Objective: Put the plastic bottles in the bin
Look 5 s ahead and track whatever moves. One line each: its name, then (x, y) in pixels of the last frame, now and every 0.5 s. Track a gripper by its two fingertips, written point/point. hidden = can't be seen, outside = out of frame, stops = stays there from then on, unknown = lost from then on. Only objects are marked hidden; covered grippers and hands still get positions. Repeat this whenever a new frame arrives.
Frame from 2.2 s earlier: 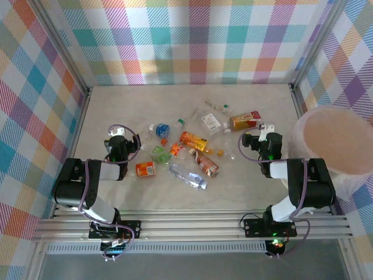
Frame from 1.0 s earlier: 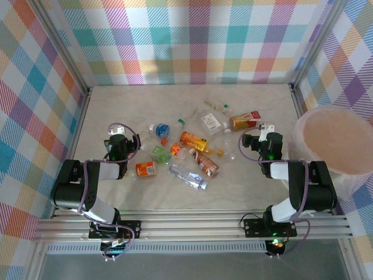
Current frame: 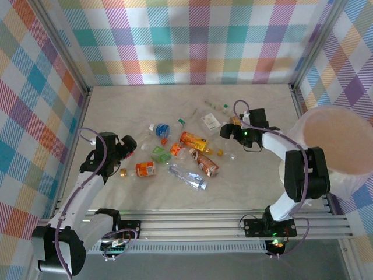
clear bottle with white cap: (229, 145) (229, 144) (230, 144) (236, 114) (290, 92) hidden hidden hidden hidden hidden hidden
white bin with plastic liner: (329, 152) (329, 152) (329, 152) (330, 151) (330, 151) (329, 149) (328, 147) stops
robot's left gripper: (112, 154)/(129, 142) (117, 160)/(133, 147) (125, 156)/(141, 145) (163, 136)/(177, 134) (181, 130)/(196, 132) (180, 127)/(195, 127) (178, 128)/(194, 128) (176, 129)/(193, 128) (172, 130)/(190, 129) (153, 135)/(173, 129) (128, 151)/(147, 139)
robot's right gripper: (222, 133)/(238, 137) (221, 142)/(235, 145) (226, 140)/(237, 143) (230, 113)/(241, 113) (281, 88)/(296, 91) (329, 114)/(345, 121) (316, 129)/(327, 138) (306, 117)/(316, 125) (302, 118)/(313, 129) (310, 119)/(324, 134) (307, 110)/(326, 125)

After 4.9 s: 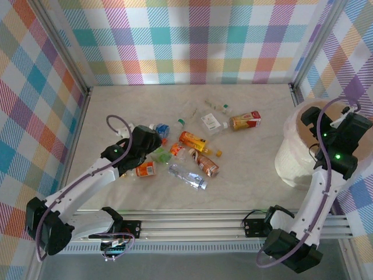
orange-label bottle with gold cap: (140, 170) (140, 170) (140, 170) (140, 170) (139, 168) (155, 148) (180, 137) (187, 133) (190, 132) (207, 125) (255, 105)
robot's left gripper: (133, 147)/(152, 137) (119, 168)/(133, 150) (124, 181)/(130, 161) (132, 176)/(135, 161) (130, 172)/(133, 160) (148, 139)/(156, 133) (177, 128)/(185, 126) (186, 127)/(193, 126) (189, 126)/(196, 125) (183, 123)/(196, 122) (172, 131)/(188, 126)
robot's right gripper: (313, 112)/(331, 129) (260, 108)/(276, 110) (226, 123)/(239, 118) (214, 130)/(227, 125) (211, 130)/(225, 124) (204, 130)/(217, 124) (192, 143)/(203, 137) (185, 147)/(194, 141) (187, 145)/(192, 142) (201, 136)/(210, 133) (237, 110)/(250, 108)

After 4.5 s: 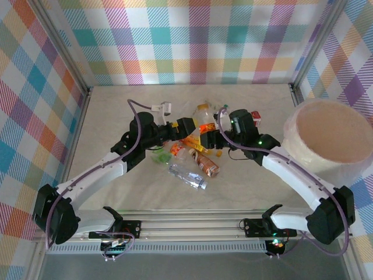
orange-label bottle with gold cap: (207, 125) (255, 105) (301, 101) (328, 114) hidden hidden hidden hidden hidden hidden hidden
robot's left gripper: (183, 123)/(196, 122) (172, 131)/(188, 126) (172, 133)/(188, 127) (172, 133)/(189, 129) (169, 133)/(187, 130) (154, 134)/(172, 128) (151, 140)/(169, 132) (150, 145)/(168, 135) (147, 149)/(165, 139) (144, 151)/(162, 141) (135, 150)/(154, 140)
robot's right gripper: (200, 136)/(209, 133) (236, 111)/(249, 108) (299, 111)/(315, 114) (318, 131)/(333, 136) (314, 135)/(330, 143) (312, 132)/(332, 143) (306, 118)/(328, 128) (245, 112)/(261, 115) (225, 113)/(243, 120) (237, 110)/(250, 125) (245, 111)/(254, 127)

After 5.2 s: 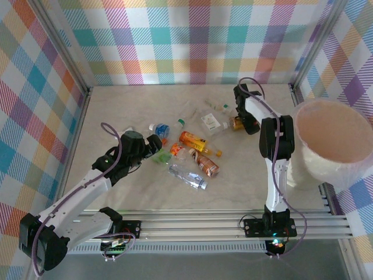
red and gold label bottle: (244, 121) (240, 117) (236, 113) (233, 108) (236, 100) (265, 104) (313, 112) (346, 124) hidden hidden hidden
robot's left gripper: (136, 150)/(155, 141) (161, 141)/(177, 141) (169, 140)/(185, 142) (175, 136)/(190, 139) (190, 132)/(202, 138) (197, 128)/(211, 132) (196, 128)/(211, 129) (194, 127)/(210, 128) (192, 129)/(209, 130) stops
robot's right gripper: (246, 113)/(255, 128) (246, 117)/(253, 129) (245, 114)/(252, 124) (231, 99)/(241, 105) (230, 89)/(242, 91) (259, 92)/(275, 92) (326, 94)/(346, 101) (347, 116)/(365, 124) (348, 125)/(367, 136) (349, 129)/(367, 142) (316, 110)/(337, 120)

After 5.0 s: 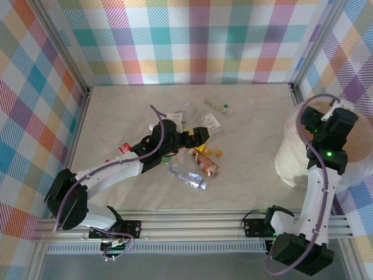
clear bottle with white label: (210, 121) (210, 121) (210, 121) (210, 121) (210, 121) (208, 121) (207, 119) (211, 115) (219, 110) (230, 105) (280, 99)
robot's left gripper: (190, 130)/(207, 131) (183, 131)/(201, 131) (175, 134)/(194, 133) (171, 135)/(190, 134) (169, 135)/(189, 135) (168, 136)/(188, 136) (168, 138)/(188, 137) (172, 139)/(191, 139) (185, 136)/(203, 137) (204, 133)/(220, 138) (210, 132)/(226, 140)
robot's right gripper: (315, 110)/(336, 119) (248, 107)/(267, 104) (220, 114)/(239, 111) (209, 122)/(225, 118) (203, 122)/(218, 115) (202, 126)/(217, 117) (203, 125)/(217, 119) (206, 122)/(220, 116) (214, 111)/(230, 107) (222, 107)/(240, 104) (275, 95)/(296, 99)

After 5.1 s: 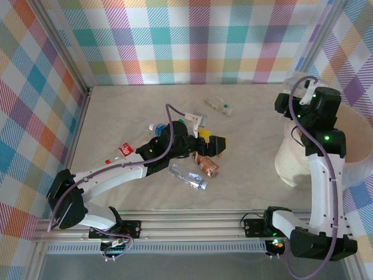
clear bottle with white label: (292, 98) hidden hidden hidden hidden hidden hidden (314, 149) stops
robot's left gripper: (210, 132)/(226, 139) (207, 133)/(223, 138) (204, 133)/(221, 137) (200, 135)/(218, 138) (199, 135)/(217, 137) (191, 137)/(210, 136) (172, 147)/(193, 141) (148, 148)/(166, 137) (140, 153)/(156, 139) (144, 157)/(156, 143) (148, 154)/(155, 144)
robot's right gripper: (284, 96)/(305, 101) (318, 105)/(337, 116) (325, 122)/(345, 132) (327, 129)/(352, 143) (327, 121)/(351, 136) (307, 108)/(330, 122) (262, 101)/(284, 106) (221, 107)/(240, 107) (216, 110)/(235, 110) (221, 113)/(241, 113) (221, 114)/(242, 114)

